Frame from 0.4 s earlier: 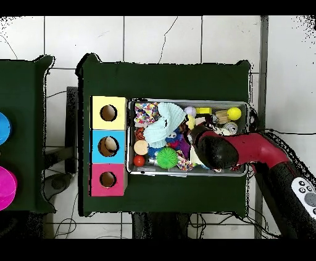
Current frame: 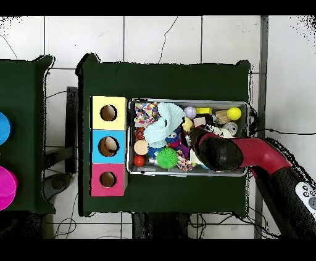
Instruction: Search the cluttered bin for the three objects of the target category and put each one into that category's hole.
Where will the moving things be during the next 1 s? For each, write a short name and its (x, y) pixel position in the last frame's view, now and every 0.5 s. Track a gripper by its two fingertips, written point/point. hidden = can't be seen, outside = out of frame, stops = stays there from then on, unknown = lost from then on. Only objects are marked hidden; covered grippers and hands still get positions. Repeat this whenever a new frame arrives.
pale yellow ball: (187, 125) (177, 128) (162, 133)
robot gripper: (182, 123)/(193, 128) (173, 125)/(182, 131) (158, 130)/(167, 136)

